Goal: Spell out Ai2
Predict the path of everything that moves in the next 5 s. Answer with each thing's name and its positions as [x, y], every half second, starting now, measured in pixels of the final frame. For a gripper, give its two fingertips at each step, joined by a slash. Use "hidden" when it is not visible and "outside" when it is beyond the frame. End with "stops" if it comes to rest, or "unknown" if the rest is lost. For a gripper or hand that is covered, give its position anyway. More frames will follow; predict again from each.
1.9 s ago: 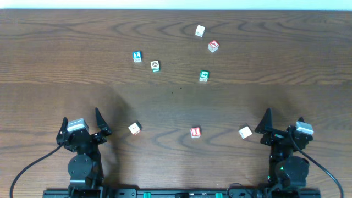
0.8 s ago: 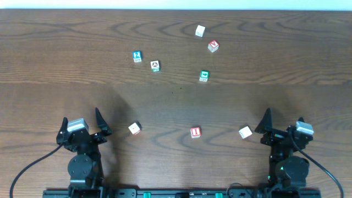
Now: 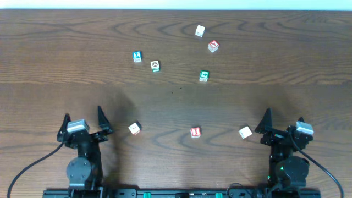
left gripper: [67, 113]/[99, 106] [40, 111]/[83, 106] [24, 65]/[78, 67] [58, 58]/[107, 58] [98, 73]/[136, 77] [119, 87]/[149, 92] [115, 96]/[143, 97] stops
right gripper: [269, 108]/[301, 117] [270, 108]/[303, 117] [283, 101]/[323, 106] [260, 74]/[300, 84] [234, 99]/[268, 103] [210, 119]/[237, 120] [195, 128]/[217, 128] [192, 130]/[210, 129] [189, 131]/[203, 129] [188, 127]/[197, 125] [184, 101]/[192, 100]

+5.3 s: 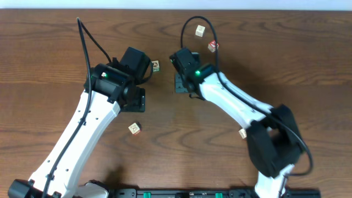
right gripper: [181, 85]/[190, 84] [178, 85]/[186, 85] [176, 85]/[188, 85] [184, 70]/[197, 70] [193, 54]/[206, 56] [207, 40]/[218, 47] [207, 43]/[219, 51] [208, 43]/[218, 50] [209, 43]/[217, 49] [210, 43]/[217, 49] [203, 47]/[212, 51]

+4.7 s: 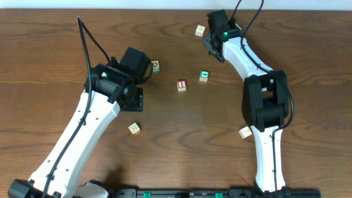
left gripper: [115, 97]/[140, 98] [115, 97]/[140, 98] [115, 97]/[140, 98] [75, 112]/[114, 108] [61, 116]/[105, 112] [62, 115]/[106, 112] [62, 115]/[106, 112] [62, 115]/[106, 112] [75, 106]/[115, 103] [102, 88]/[133, 85] [122, 83]/[146, 80]
right gripper: [210, 42]/[218, 48] [199, 51]/[208, 53] [176, 65]/[185, 63] [163, 75]/[172, 72] [149, 82]/[158, 78] [143, 84]/[152, 79] [142, 83]/[152, 78] [141, 83]/[152, 77] [169, 66]/[186, 63] [204, 48]/[230, 50] [227, 61]/[253, 63]

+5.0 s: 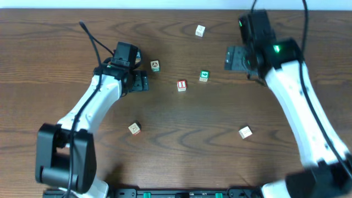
left gripper: [122, 83]/[146, 80] [128, 84]/[148, 77] [130, 83]/[144, 76] [133, 81]/[141, 76] [135, 77]/[143, 80] [135, 78]/[142, 83] [132, 74]/[139, 81] [133, 72]/[140, 79] [136, 74]/[144, 79] [139, 76]/[147, 80] [141, 77]/[150, 80]
right gripper: [227, 61]/[253, 63] [228, 88]/[255, 90] stops

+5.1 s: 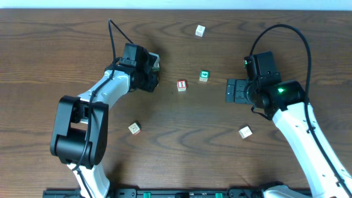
left gripper: [142, 78]/[151, 80] [147, 79]/[156, 80] [153, 81]/[162, 83] [153, 80]/[162, 81] [153, 79]/[162, 80] [154, 79]/[163, 80] [155, 79]/[164, 80] [155, 82]/[164, 83] [163, 85]/[172, 85] [163, 85]/[173, 85] [156, 84]/[165, 84]

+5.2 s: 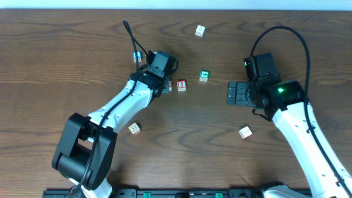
left gripper: [153, 83]/[162, 84] [151, 83]/[155, 83] [156, 82]/[159, 83] [157, 83]/[160, 83] [159, 83]/[162, 84] stops

